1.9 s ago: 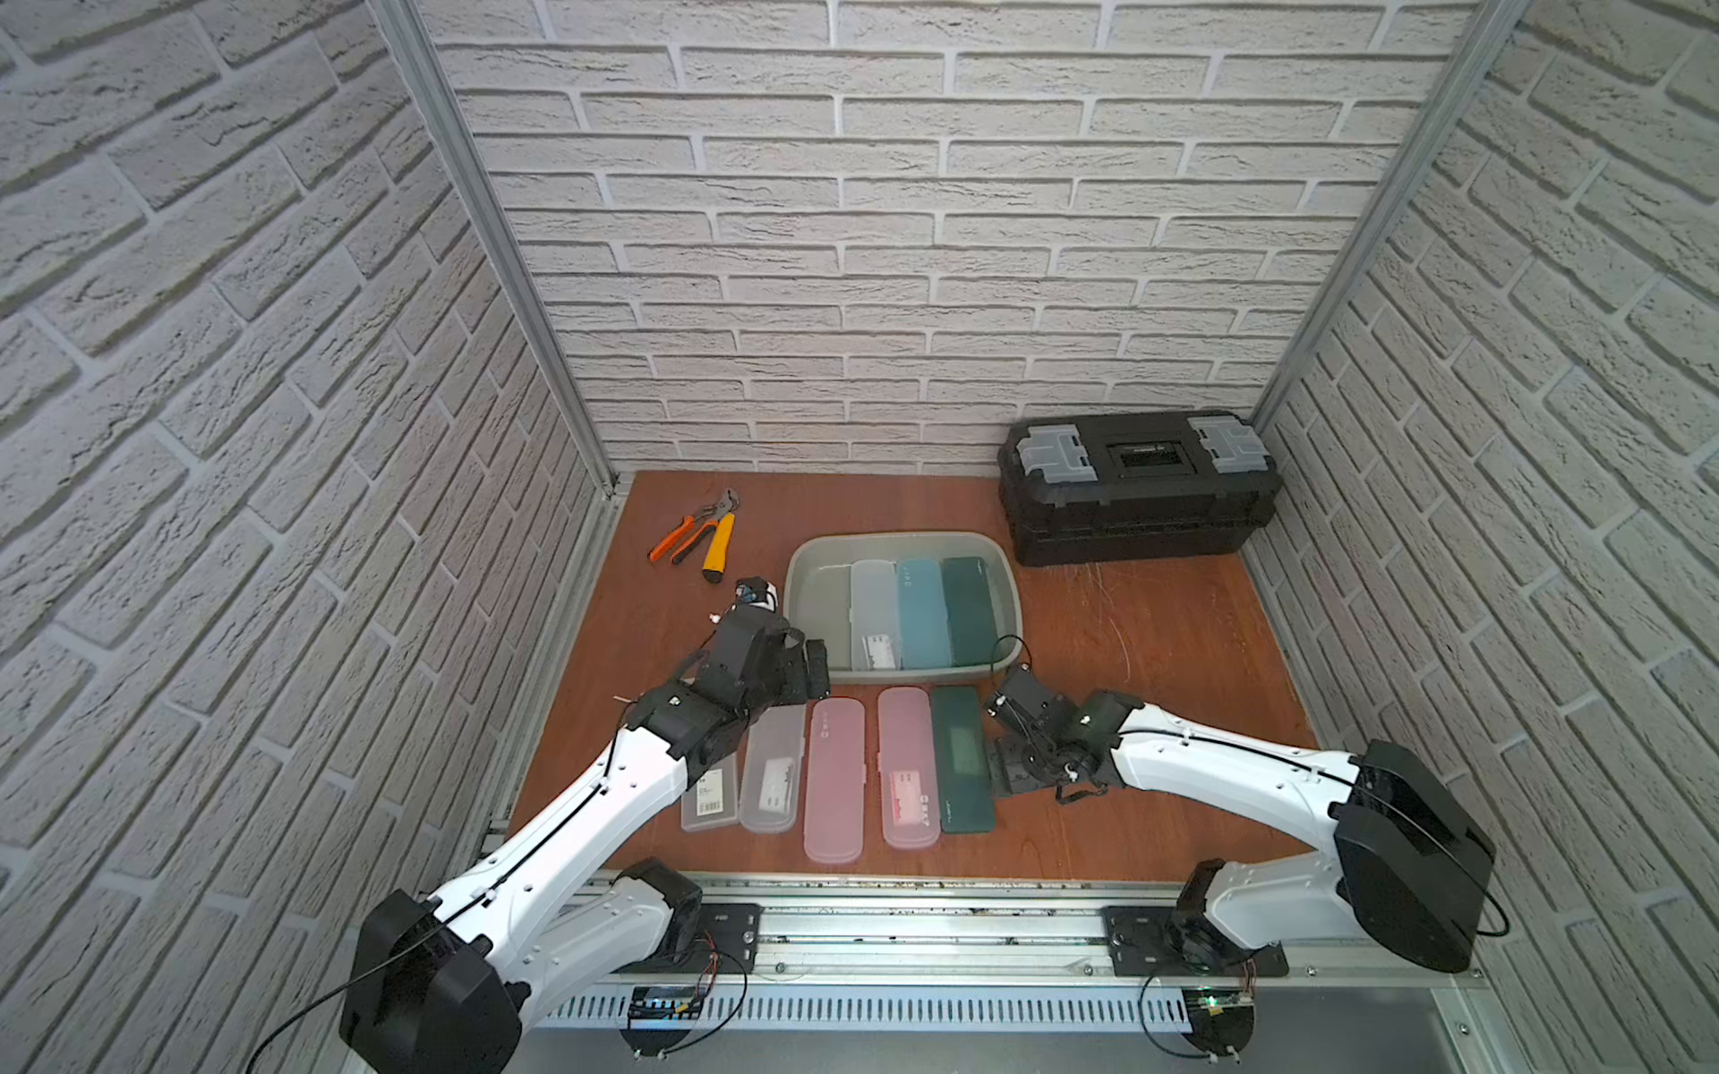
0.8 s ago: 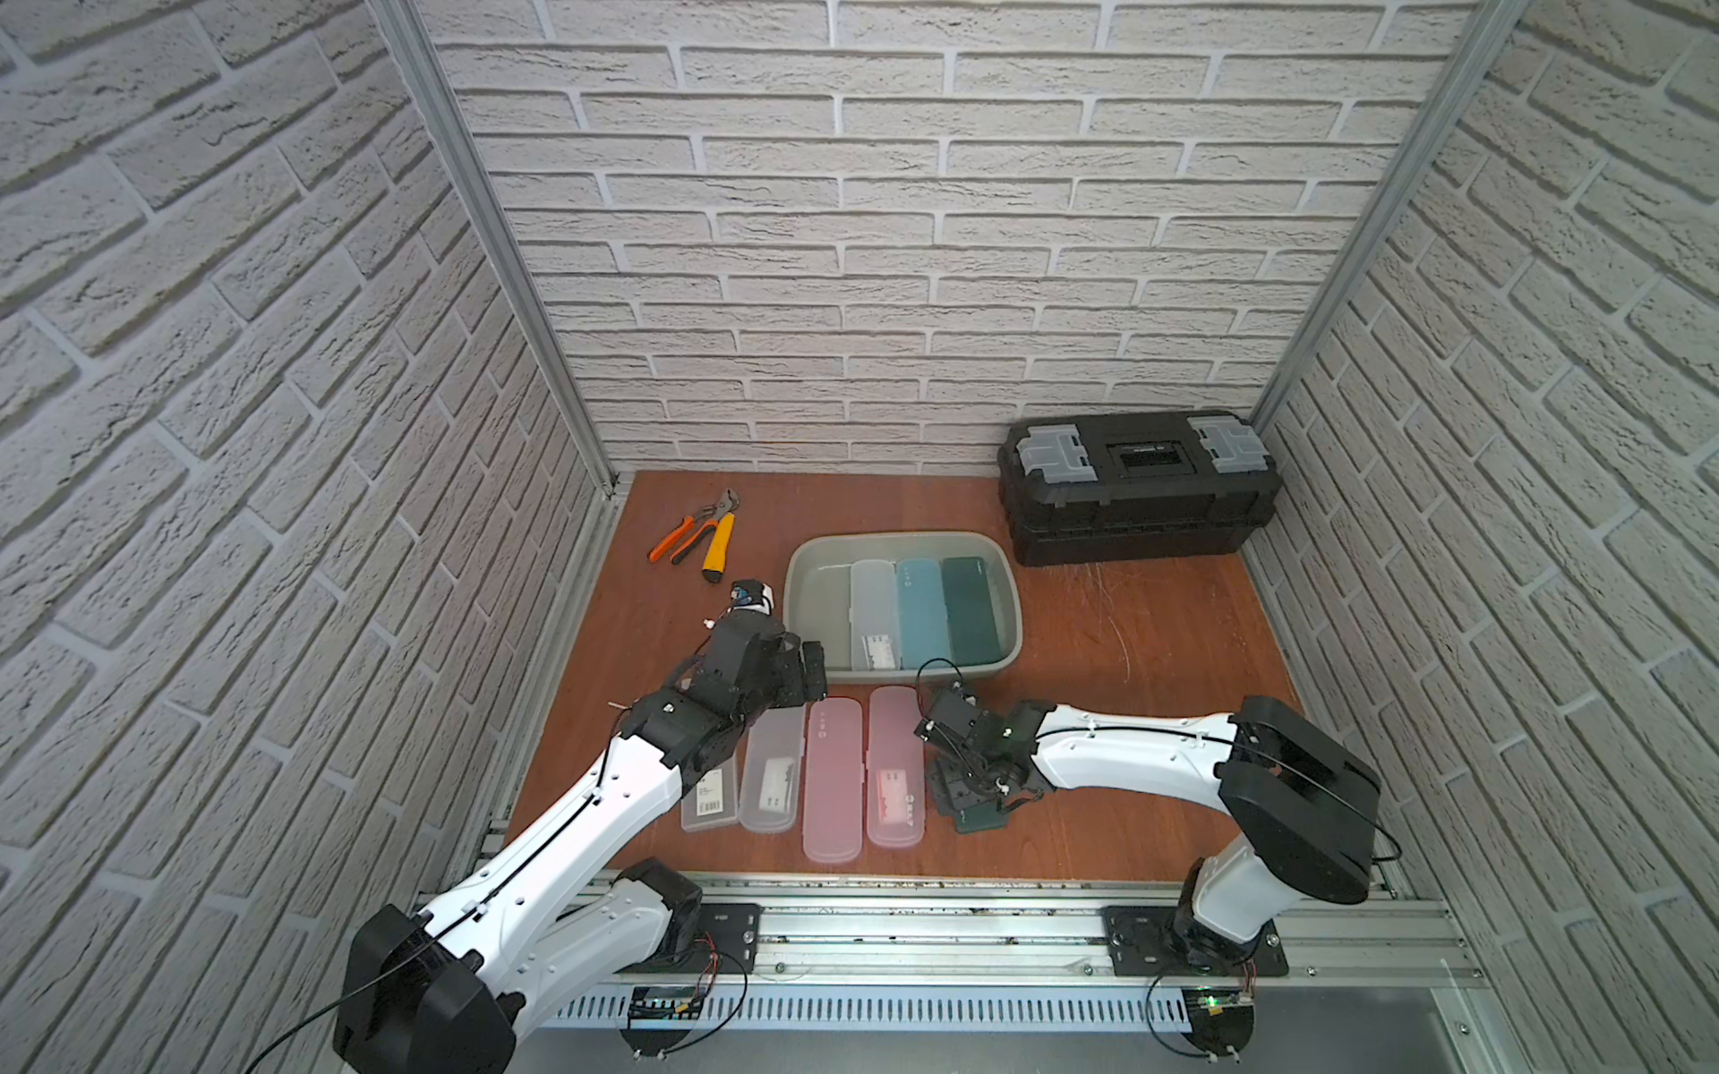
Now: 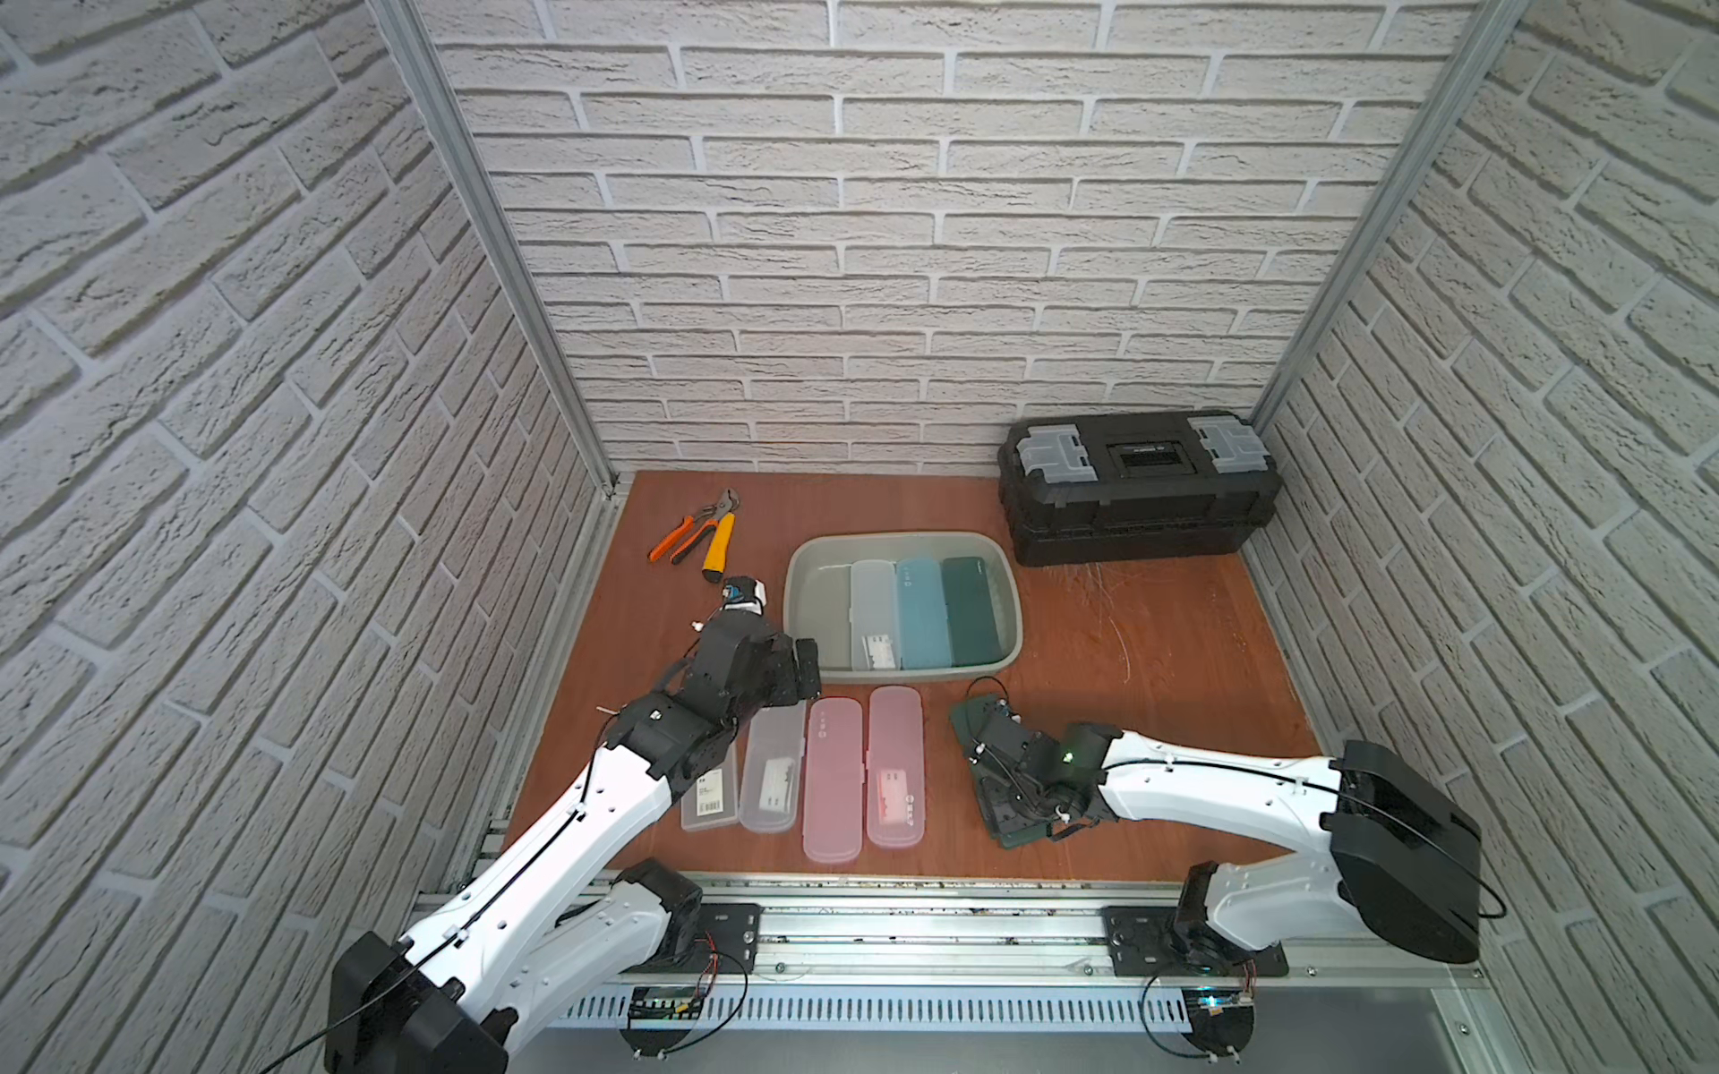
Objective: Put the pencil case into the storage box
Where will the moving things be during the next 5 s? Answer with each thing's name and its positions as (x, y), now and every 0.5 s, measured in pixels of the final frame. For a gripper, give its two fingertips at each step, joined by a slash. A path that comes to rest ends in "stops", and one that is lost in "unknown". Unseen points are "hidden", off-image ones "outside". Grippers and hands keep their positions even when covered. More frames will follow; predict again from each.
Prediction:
dark green pencil case: (997, 768) (972, 746) (864, 621) (834, 612) stops
robot's left gripper: (745, 654)/(814, 648) (715, 602)/(786, 591) (692, 545)/(755, 530) (700, 569)/(760, 557) (705, 561)/(765, 551) (722, 561)/(783, 556) (721, 561)/(782, 556) (723, 561)/(784, 557) (726, 565)/(788, 564) (736, 605)/(800, 598) (748, 678)/(815, 666)
robot's right gripper: (984, 813)/(1030, 798) (973, 810)/(1016, 786) (855, 669)/(900, 655) (813, 634)/(856, 628) (819, 635)/(861, 634) (824, 632)/(868, 634) (829, 629)/(852, 630) (826, 634)/(851, 635) (851, 607)/(898, 603) (899, 731)/(950, 721) (871, 775)/(920, 757)

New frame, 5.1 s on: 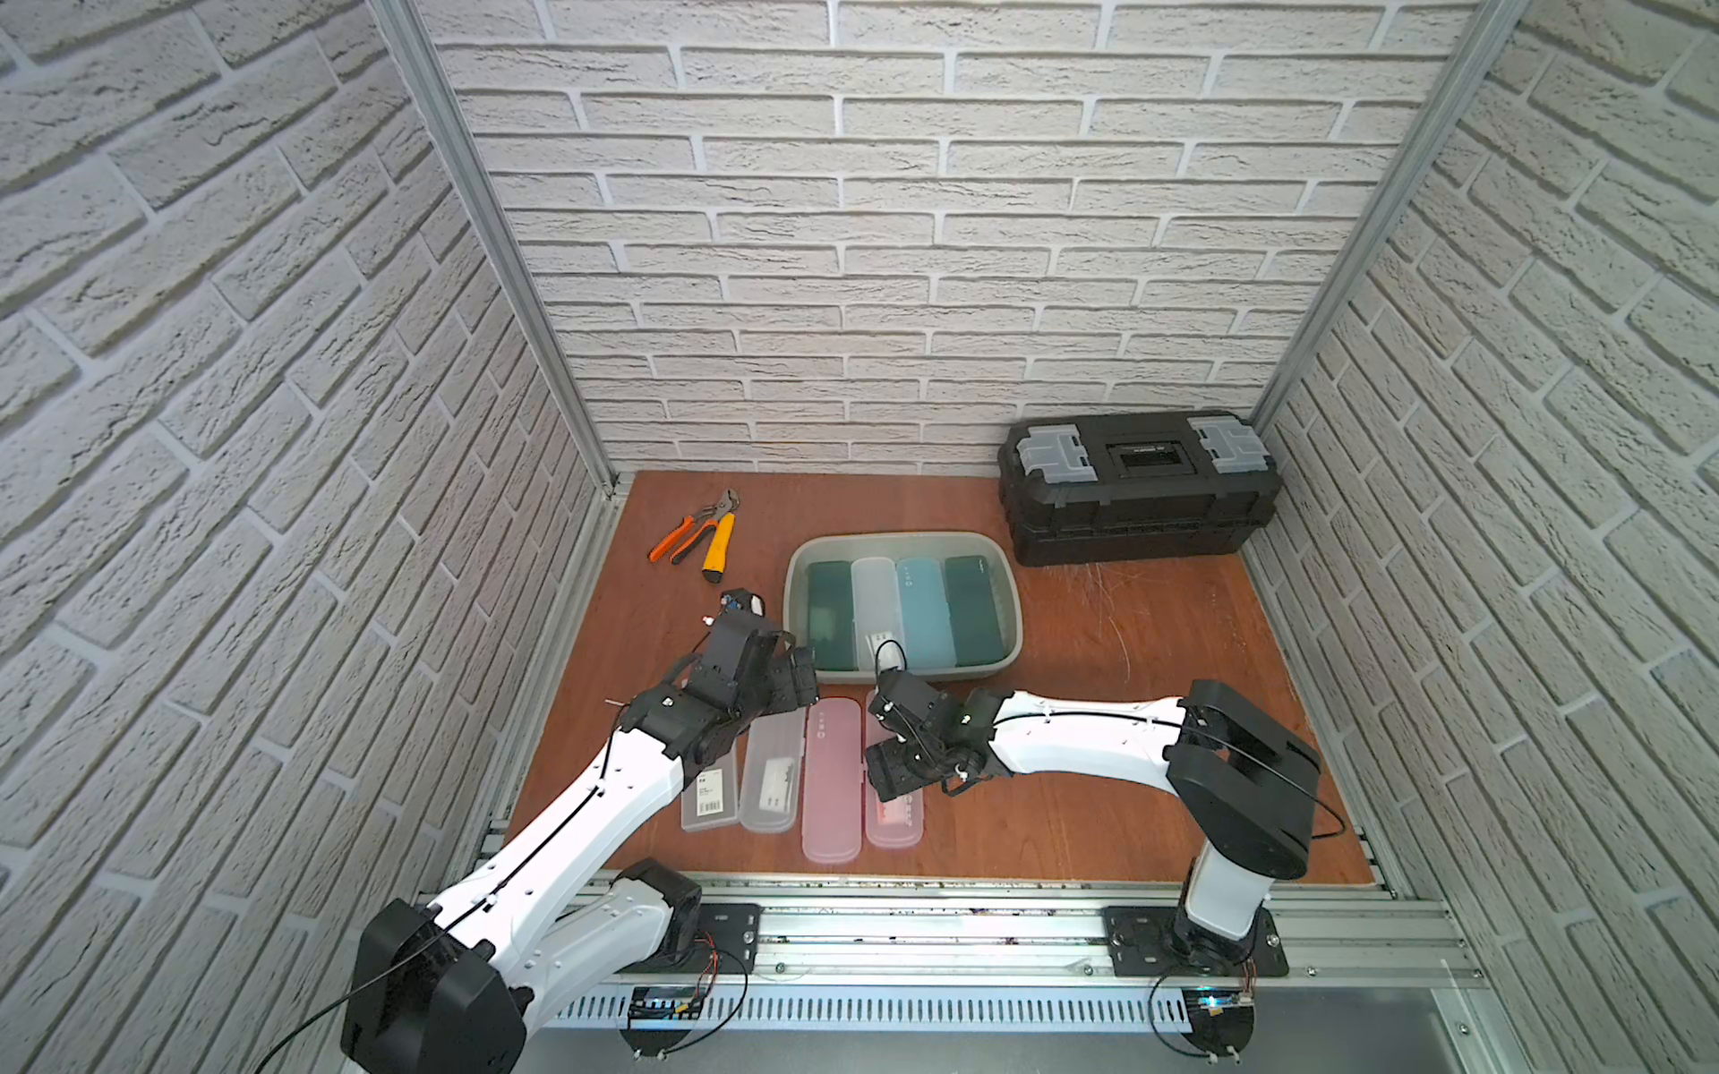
pink pencil case with label: (894, 768) (921, 763) (927, 763) (929, 764) (941, 763) (952, 745) (935, 687) (954, 588) (970, 604) stops
robot's left gripper: (743, 678)/(810, 664) (731, 678)/(799, 663) (727, 679)/(796, 663) (717, 685)/(787, 669) (726, 674)/(797, 659) (719, 614)/(794, 606) (747, 524)/(814, 517) (787, 540)/(843, 536) (786, 553)/(842, 552) stops
robot's right gripper: (870, 781)/(919, 762) (910, 772)/(961, 753) (913, 794)/(969, 776) (903, 812)/(954, 792) (953, 826)/(1001, 802) (962, 826)/(1008, 794) (937, 754)/(984, 727) (936, 626)/(983, 615) (955, 628)/(1002, 618) (957, 628)/(1012, 618) (940, 611)/(997, 604)

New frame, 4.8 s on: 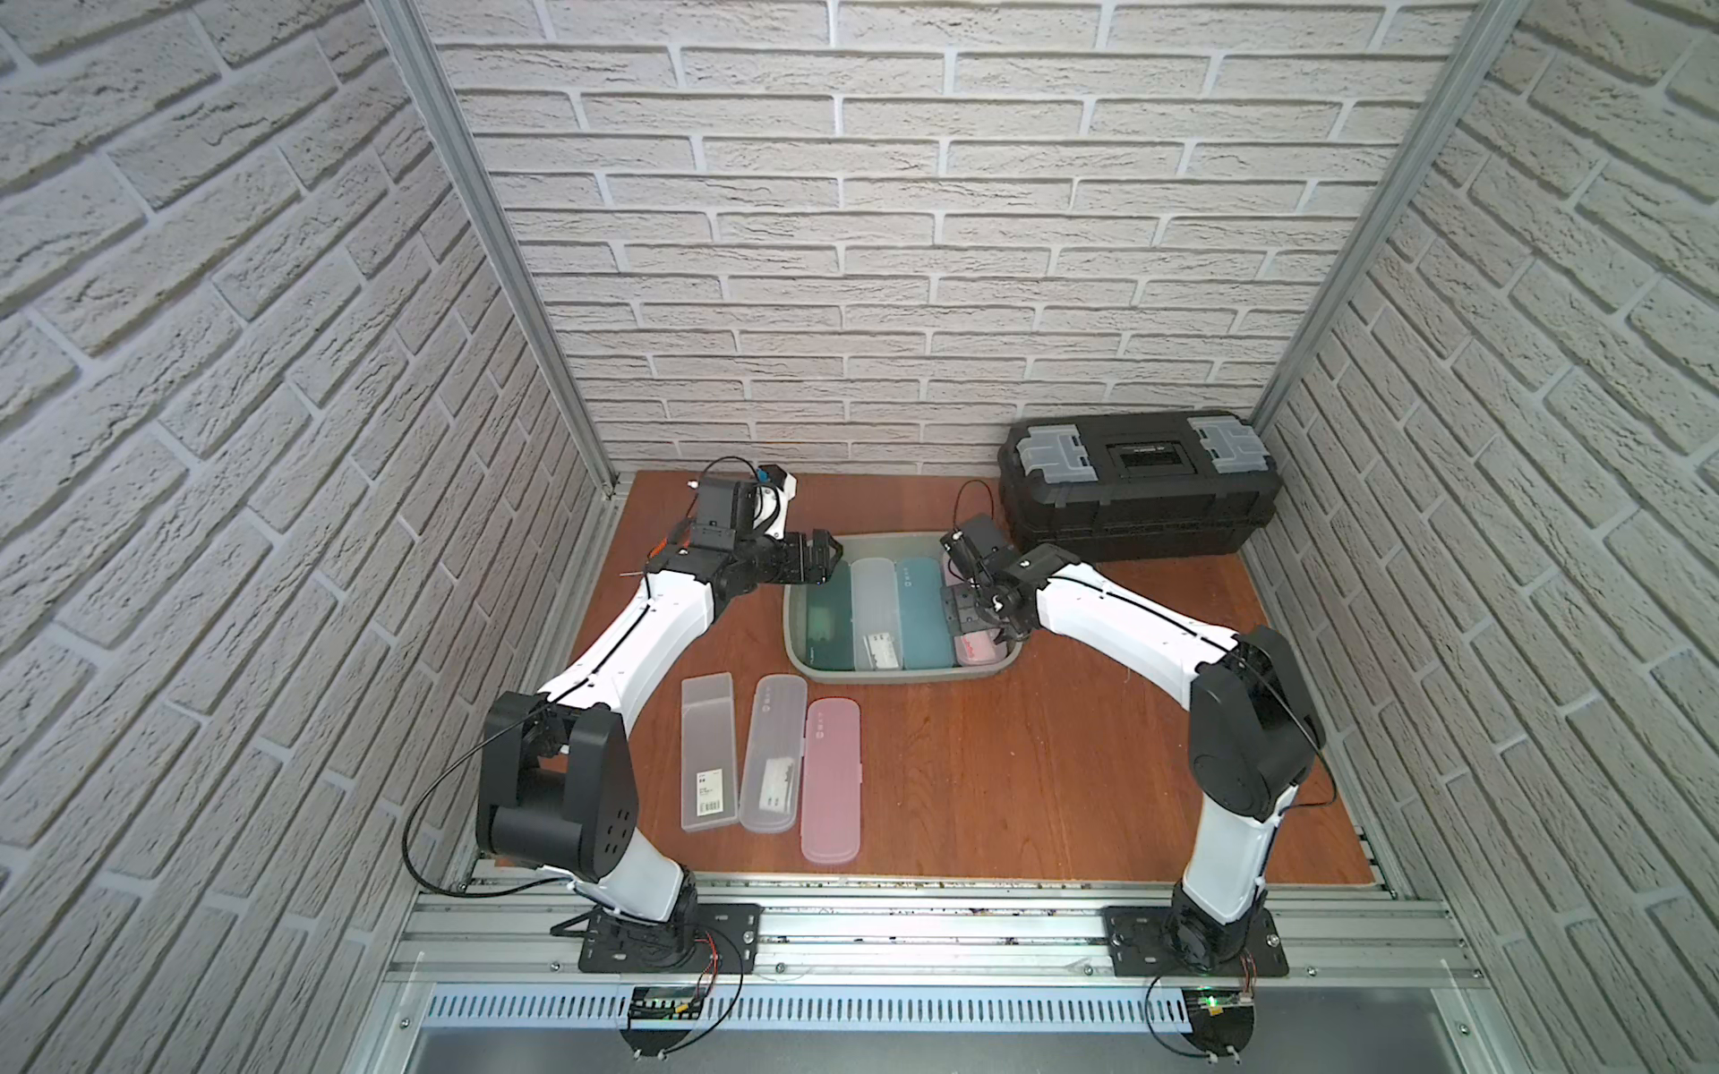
robot's left gripper: (787, 551)/(843, 551) (767, 607)/(829, 603) (713, 676)/(779, 658) (669, 693)/(735, 663) (701, 702)/(766, 674) (692, 709)/(760, 682) (699, 701)/(766, 677) (706, 696)/(772, 672) (717, 695)/(783, 672) (704, 692)/(771, 670) (697, 694)/(766, 671)
robot's right gripper: (956, 613)/(1012, 603) (887, 681)/(942, 669) (835, 745)/(885, 726) (792, 772)/(840, 746) (831, 768)/(879, 738) (848, 748)/(902, 718) (841, 793)/(897, 766) (834, 806)/(889, 776) (889, 779)/(942, 753) (820, 813)/(878, 783) (807, 818)/(865, 787)

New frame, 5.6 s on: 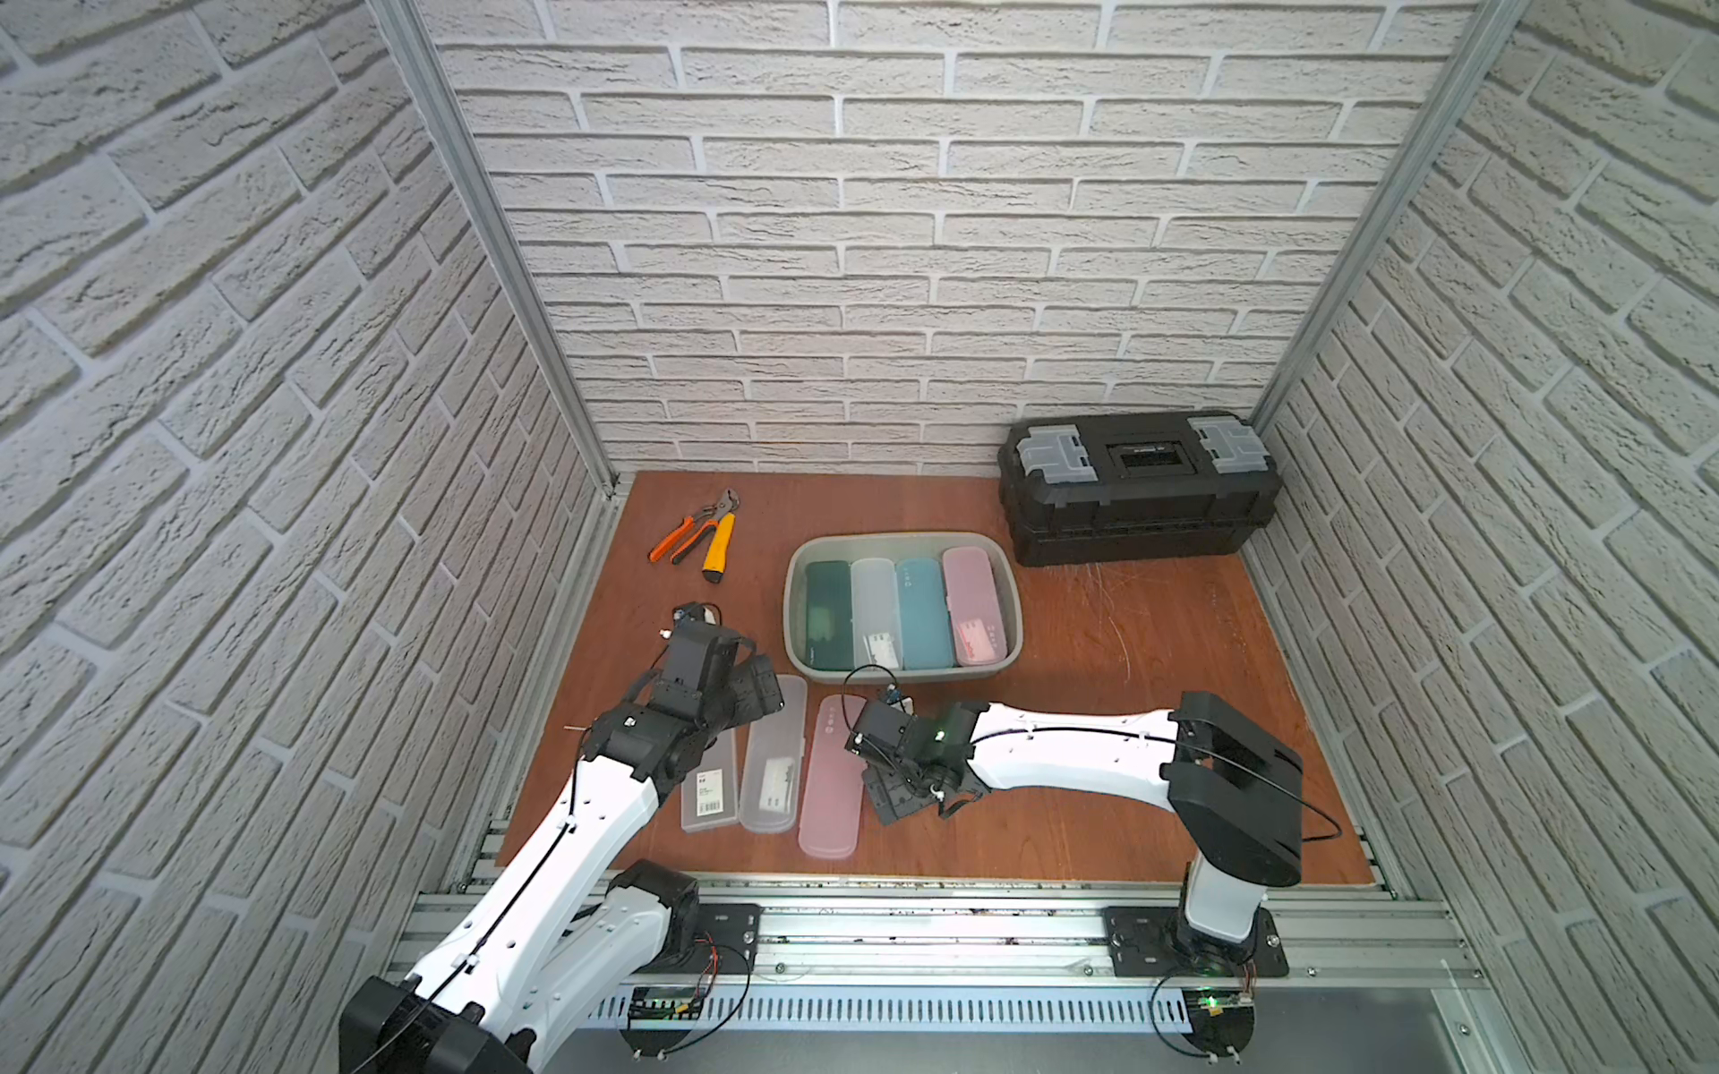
plain pink pencil case: (835, 776) (835, 776) (848, 772) (873, 766) (873, 767) (865, 770) (900, 767) (908, 701) (912, 578) (919, 599) (921, 605)
robot's left gripper: (702, 695)/(770, 673) (668, 693)/(735, 663) (674, 695)/(740, 666) (686, 699)/(749, 669) (686, 699)/(749, 669) (688, 699)/(751, 669) (698, 696)/(762, 669) (702, 621)/(772, 602) (749, 564)/(812, 556) stops
robot's right gripper: (882, 798)/(941, 771) (797, 810)/(861, 781) (812, 816)/(875, 785) (870, 815)/(934, 789) (854, 830)/(917, 801) (852, 833)/(907, 805) (916, 845)/(964, 815) (916, 783)/(966, 753) (885, 627)/(934, 617) (899, 638)/(946, 626) (903, 641)/(955, 626)

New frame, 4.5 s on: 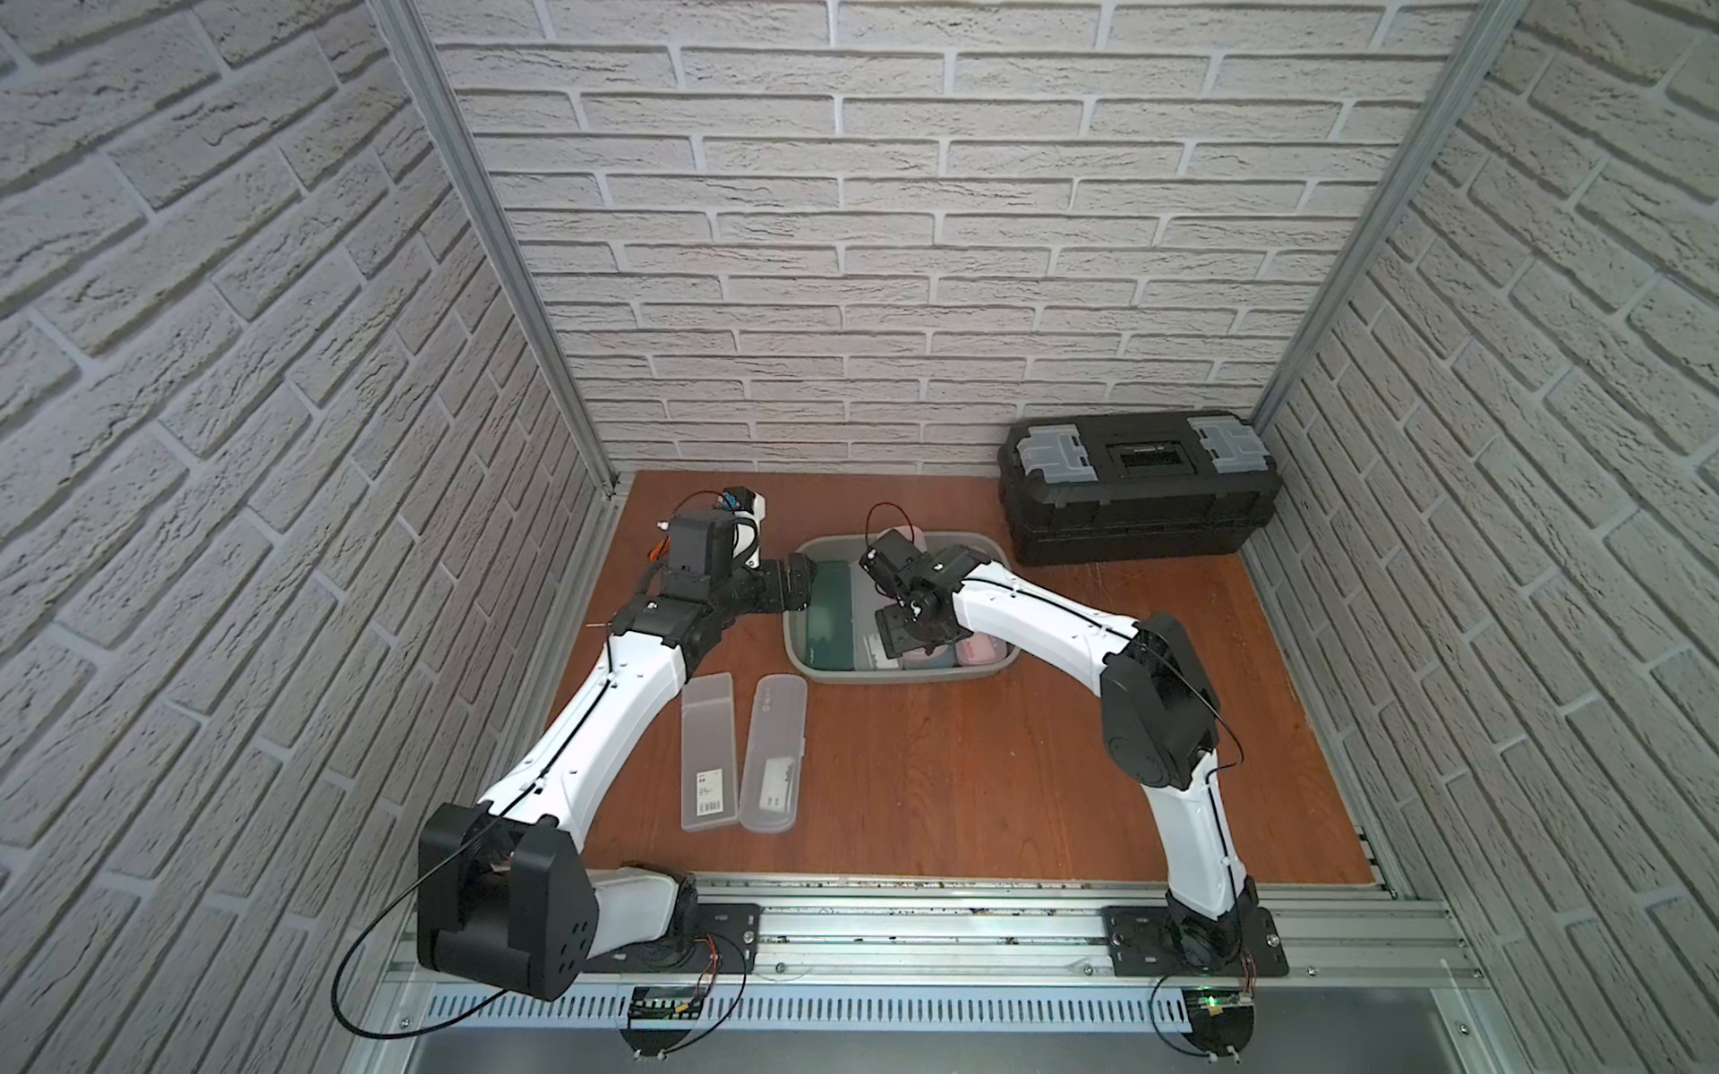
clear rounded pencil case: (774, 754) (774, 754) (774, 754) (774, 754) (774, 754) (774, 754) (776, 754) (798, 751) (838, 747) stops
robot's left gripper: (753, 569)/(815, 568) (749, 565)/(813, 566) (746, 565)/(810, 567) (736, 594)/(800, 585) (743, 698)/(811, 688) (728, 748)/(795, 732) (741, 759)/(806, 742) (774, 770)/(840, 762) (803, 750)/(872, 749) (684, 731)/(750, 700) (666, 733)/(730, 697)
robot's right gripper: (898, 638)/(945, 627) (903, 641)/(954, 627) (896, 625)/(949, 607) (890, 620)/(938, 598) (908, 597)/(962, 576) (935, 684)/(986, 664) (938, 686)/(989, 668) (943, 680)/(996, 661) (940, 701)/(990, 681) (884, 774)/(931, 746) (839, 802)/(887, 767)

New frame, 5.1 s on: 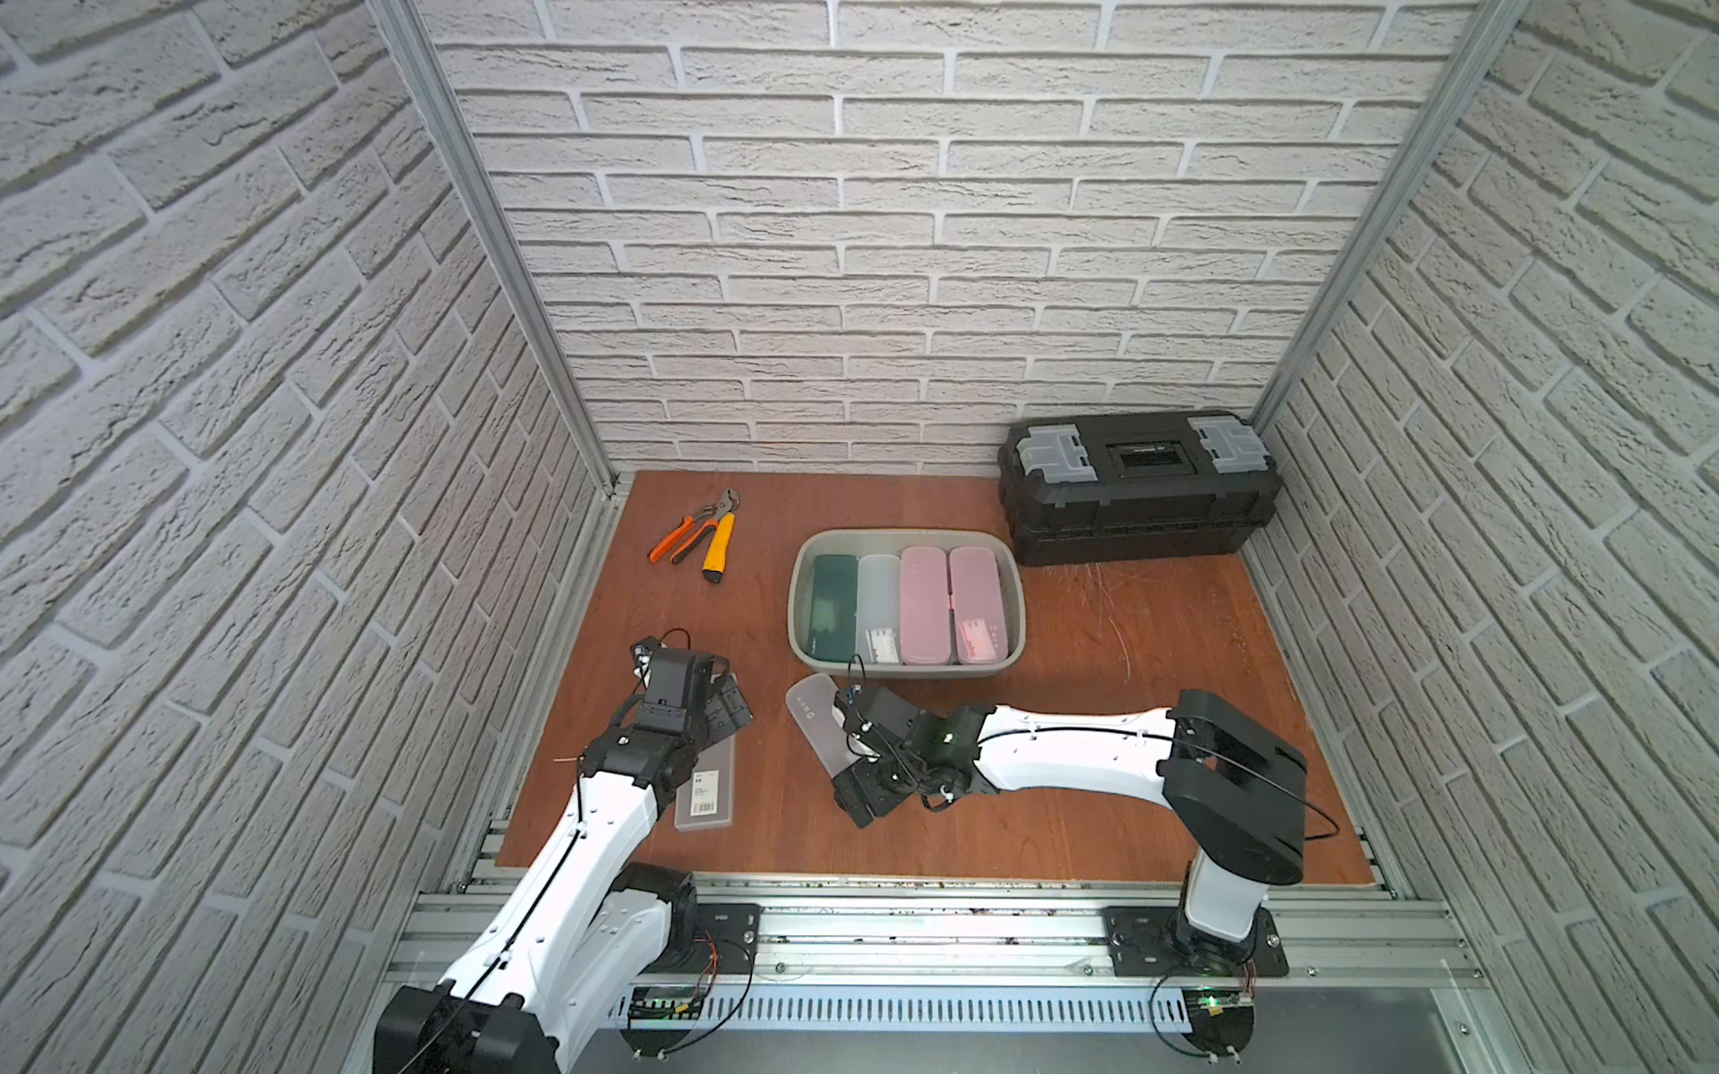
clear rounded pencil case: (843, 746) (841, 746) (841, 746) (836, 746) (829, 742) (833, 674) (881, 582) (881, 598) stops
robot's left gripper: (667, 731)/(730, 696) (664, 727)/(728, 693) (663, 725)/(727, 691) (658, 717)/(724, 683) (653, 701)/(720, 666) (637, 673)/(706, 637) (724, 618)/(787, 594) (713, 659)/(775, 631) (707, 664)/(770, 635) (694, 675)/(757, 644) (686, 694)/(749, 662)
robot's right gripper: (838, 803)/(886, 766) (831, 799)/(881, 760) (842, 803)/(894, 763) (834, 801)/(876, 769) (864, 815)/(903, 776) (837, 749)/(878, 712) (878, 620)/(926, 611) (872, 632)/(919, 626) (865, 639)/(915, 635) (857, 624)/(907, 620) (873, 621)/(907, 616)

